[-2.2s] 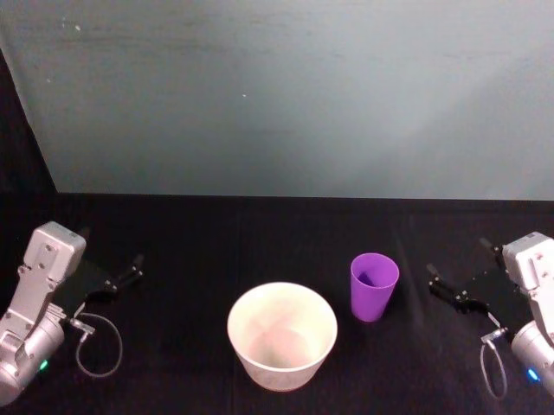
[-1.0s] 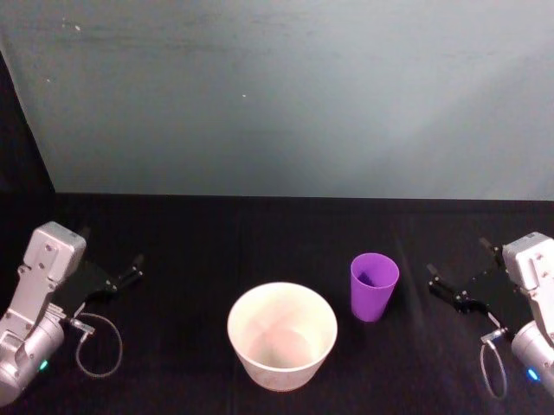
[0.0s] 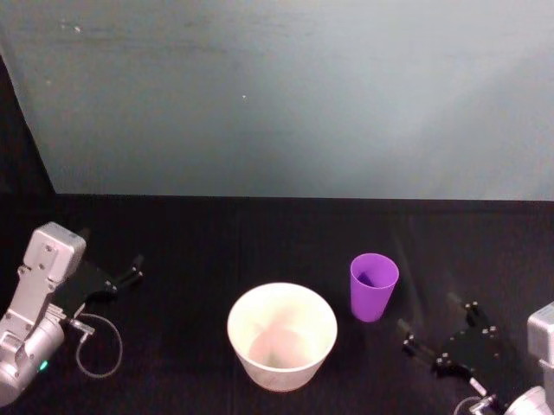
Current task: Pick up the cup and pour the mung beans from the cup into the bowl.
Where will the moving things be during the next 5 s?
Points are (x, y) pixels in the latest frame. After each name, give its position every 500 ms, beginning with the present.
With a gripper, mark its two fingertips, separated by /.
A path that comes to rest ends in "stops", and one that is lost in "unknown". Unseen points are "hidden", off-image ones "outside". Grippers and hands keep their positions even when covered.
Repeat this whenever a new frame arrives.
purple plastic cup: (373, 286) (373, 286) (371, 285) (370, 284) (371, 284) (371, 284) (371, 284) (375, 276) (379, 269) (385, 251) (396, 217)
robot's right gripper: (405, 326)/(453, 300) (372, 320)/(416, 295) (360, 301)/(403, 276) (347, 292)/(390, 269) (348, 287)/(390, 263) (346, 284)/(388, 262) (345, 285)/(388, 262) (350, 281)/(383, 264) (352, 279)/(383, 263) (368, 246)/(400, 227) (375, 210)/(409, 188)

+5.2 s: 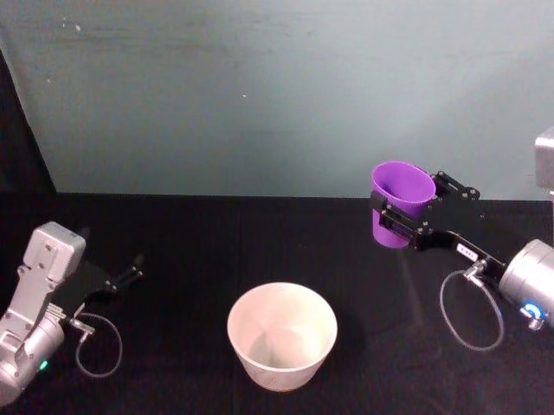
purple plastic cup: (400, 203) (406, 194) stops
robot's right gripper: (378, 200)/(412, 177) (384, 187)/(418, 166) stops

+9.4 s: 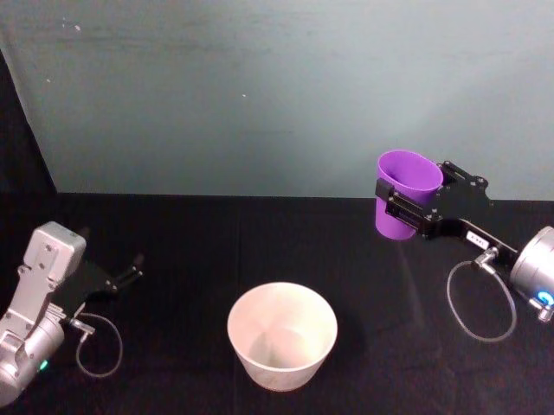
purple plastic cup: (406, 194) (389, 222) (369, 248) (356, 264) (354, 268) (347, 269) (342, 272) (339, 273) (335, 271) (329, 266) (328, 260)
green mung beans: hidden hidden hidden (367, 268) hidden hidden hidden (310, 303) (283, 338) (281, 342) (280, 345)
robot's right gripper: (383, 189)/(417, 168) (372, 209)/(406, 186) (347, 259)/(377, 227) (338, 283)/(357, 241) (338, 287)/(345, 244) (330, 291)/(330, 249) (325, 297)/(317, 256) (327, 298)/(314, 261) (327, 296)/(308, 262) (322, 288)/(297, 260) (324, 284)/(298, 258)

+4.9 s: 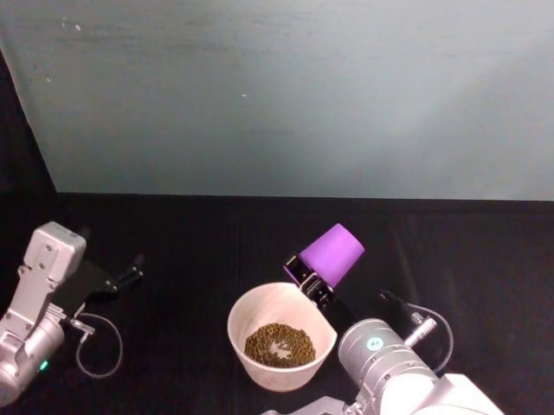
purple plastic cup: (325, 263) (344, 250) (353, 246) (362, 242) (383, 243) (398, 249) (400, 259) (400, 266) (399, 271) (394, 277) (388, 282)
robot's right gripper: (323, 285)/(296, 260) (334, 275)/(317, 241) (337, 262)/(343, 219) (343, 260)/(367, 217) (365, 255)/(397, 219) (376, 256)/(411, 227) (380, 265)/(413, 239) (378, 267)/(411, 242) (378, 270)/(410, 247) (374, 276)/(405, 256) (369, 280)/(399, 261)

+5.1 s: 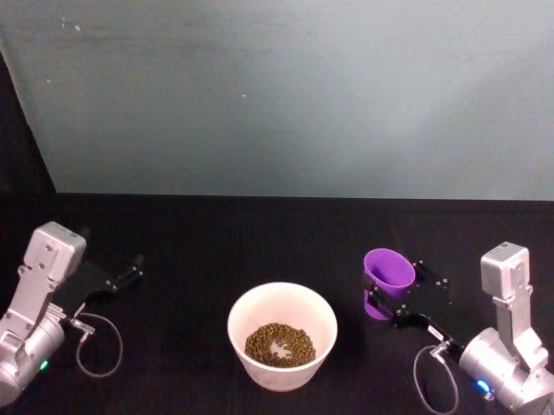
purple plastic cup: (387, 283) (382, 287) (378, 291) (377, 293) stops
robot's right gripper: (368, 281)/(398, 262) (360, 288)/(390, 269) (359, 290)/(388, 271) (358, 291)/(388, 272) (355, 294)/(393, 269) (354, 295)/(394, 269) (353, 279)/(396, 252) (391, 262)/(441, 240) (446, 269)/(502, 260) (448, 274)/(503, 266) (447, 273)/(502, 265)

